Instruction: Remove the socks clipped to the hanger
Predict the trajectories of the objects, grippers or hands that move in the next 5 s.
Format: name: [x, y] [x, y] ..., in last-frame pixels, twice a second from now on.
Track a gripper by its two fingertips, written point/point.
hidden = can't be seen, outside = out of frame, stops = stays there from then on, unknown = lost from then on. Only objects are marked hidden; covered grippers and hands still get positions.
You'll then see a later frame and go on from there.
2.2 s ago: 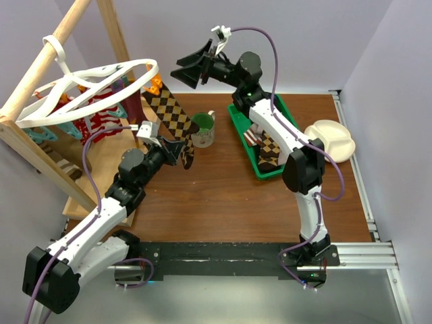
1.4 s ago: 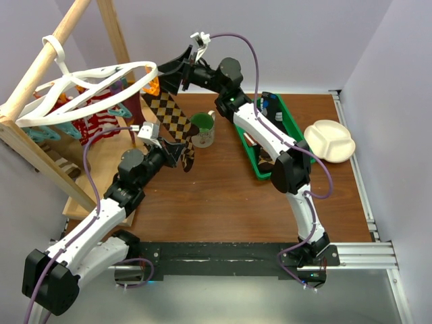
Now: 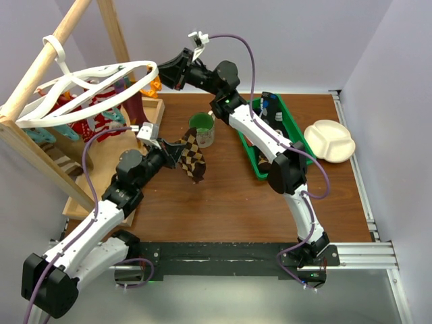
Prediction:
brown argyle sock: [191, 155] [189, 151] [220, 148] [251, 145] [276, 142] [264, 142] stops
purple and yellow sock: [132, 105] [138, 101] [132, 101] [125, 101] [119, 102] stops
white round clip hanger: [86, 94] [90, 89] [92, 87] [94, 86] [95, 84] stops
robot's left gripper: [184, 144]/[184, 144] [184, 145]/[184, 145] [191, 147]/[191, 147] [244, 149]/[244, 149] [278, 133]/[278, 133] [263, 114]/[273, 119] [246, 133]/[257, 137] [208, 153]/[219, 156] [171, 162]/[184, 161] [148, 140]/[160, 134] [128, 139]/[142, 130]
robot's right gripper: [147, 73]/[148, 71] [149, 87]/[156, 76] [190, 81]/[207, 76] [250, 93]/[272, 95] [284, 97]/[309, 102] [267, 102]/[292, 106] [249, 104]/[273, 105] [210, 109]/[229, 105] [191, 116]/[208, 110] [191, 112]/[207, 105] [199, 110]/[215, 103]

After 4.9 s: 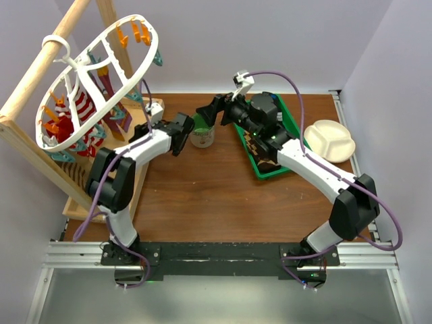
purple and yellow sock: [116, 103] [116, 103] [116, 103] [116, 103] [116, 103] [116, 103] [117, 99] [127, 95] [147, 90] [163, 94] [171, 100]
white round clip hanger: [97, 83] [97, 83] [97, 83] [97, 83] [97, 83] [97, 83] [97, 83] [95, 84] [92, 87] [89, 89] [87, 90]
robot's left gripper: [129, 140]/[142, 132] [127, 140]/[142, 133] [130, 130]/[144, 129] [126, 131]/[140, 137] [119, 114]/[138, 118] [112, 102]/[131, 104] [116, 104]/[126, 104] [129, 100]/[129, 100] [159, 96]/[159, 96] [175, 96]/[175, 96] [186, 100]/[186, 100]
robot's right gripper: [198, 109]/[214, 103] [200, 115]/[216, 108] [199, 116]/[215, 109] [199, 117]/[215, 110] [199, 117]/[215, 109] [199, 117]/[215, 109] [199, 117]/[215, 109] [199, 118]/[215, 110] [200, 114]/[217, 106] [204, 94]/[222, 86] [201, 91]/[218, 79]

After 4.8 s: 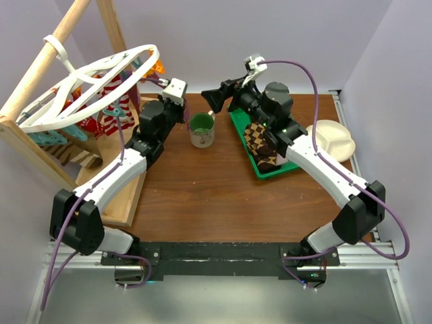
purple and yellow sock: [170, 99] [173, 101] [172, 103] [171, 104] [171, 105] [174, 107] [177, 109] [179, 115] [178, 121] [173, 127] [167, 130]
robot's left gripper: [184, 99]/[184, 99] [187, 104]/[187, 104] [188, 109]/[188, 109] [188, 112]/[188, 112] [189, 112]/[189, 112] [189, 115]/[189, 115] [190, 117]/[190, 117] [191, 122]/[191, 122] [192, 131]/[192, 131] [186, 141]/[186, 141] [179, 143]/[179, 143]
robot's right gripper: [203, 92]/[221, 83] [191, 80]/[204, 62] [147, 86]/[161, 66] [140, 91]/[157, 73] [132, 89]/[148, 73] [135, 83]/[141, 77] [143, 82]/[150, 77] [145, 101]/[158, 83] [159, 96]/[175, 79] [173, 89]/[187, 78] [163, 98]/[175, 89]

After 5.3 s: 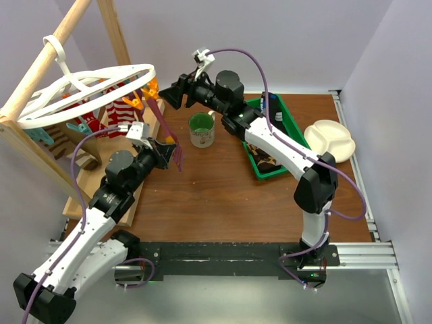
purple and yellow sock: [165, 130] [164, 131] [163, 132] [163, 133] [163, 133] [164, 126] [165, 119] [167, 110] stops
robot's left gripper: [174, 144]/[174, 144] [169, 146]/[169, 146] [171, 146]/[171, 146] [171, 145]/[171, 145] [172, 146]/[172, 146] [171, 145]/[171, 145] [168, 140]/[172, 140] [155, 142]/[171, 146] [140, 154]/[154, 169] [63, 139]/[87, 164] [42, 87]/[73, 92]
robot's right gripper: [160, 92]/[172, 85] [156, 85]/[164, 78] [150, 87]/[155, 79] [143, 83]/[148, 75] [138, 82]/[143, 77] [145, 75]/[146, 74] [153, 64]/[154, 63] stops

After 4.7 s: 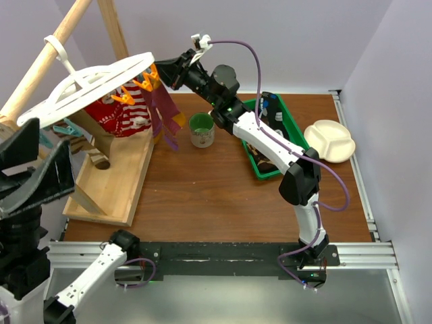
purple and yellow sock: [167, 113] [167, 113] [168, 112] [168, 111] [168, 112] [167, 114] [163, 118] [165, 118] [164, 119] [163, 120] [163, 122]
white round clip hanger: [86, 92] [86, 90] [87, 85] [88, 80] [88, 75] [84, 75] [74, 85] [76, 92] [74, 92] stops
robot's left gripper: [35, 117]/[63, 135] [52, 84]/[83, 84] [51, 84]/[81, 78] [60, 80]/[88, 70] [67, 73]/[95, 64] [67, 72]/[94, 63] [72, 64]/[104, 62] [98, 65]/[130, 76] [127, 87]/[152, 104] [141, 113]/[161, 127] [130, 119]/[151, 126]
robot's right gripper: [152, 64]/[153, 63] [152, 65]/[154, 64] [153, 65]/[154, 64] [154, 65]/[155, 64] [156, 63]/[157, 62] [152, 71]/[153, 70] [147, 76]/[149, 75] [149, 73]/[150, 72] [148, 77]/[150, 76] stops

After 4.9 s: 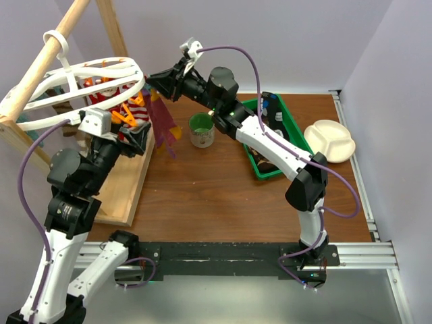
purple and yellow sock: [163, 122] [164, 124] [163, 129] [162, 133] [164, 136] [163, 140] [163, 141] [161, 145] [163, 149] [163, 152] [163, 153]
robot's left gripper: [129, 115]/[150, 122] [143, 137]/[162, 142] [147, 131]/[165, 134] [150, 126]/[167, 130] [163, 128]/[164, 129] [164, 131]/[164, 131] [164, 132]/[165, 132] [163, 138]/[164, 139] [167, 144]/[167, 144] [168, 146]/[168, 147] [167, 148]/[168, 148]
robot's right gripper: [147, 79]/[148, 78] [147, 82]/[148, 81] [142, 89]/[143, 88] [137, 91]/[138, 89] [136, 95]/[136, 93] [135, 106]/[140, 96] [150, 93]/[163, 81] [163, 93]/[166, 81] [153, 105]/[148, 95] [136, 117]/[132, 106] [129, 113]/[127, 106]

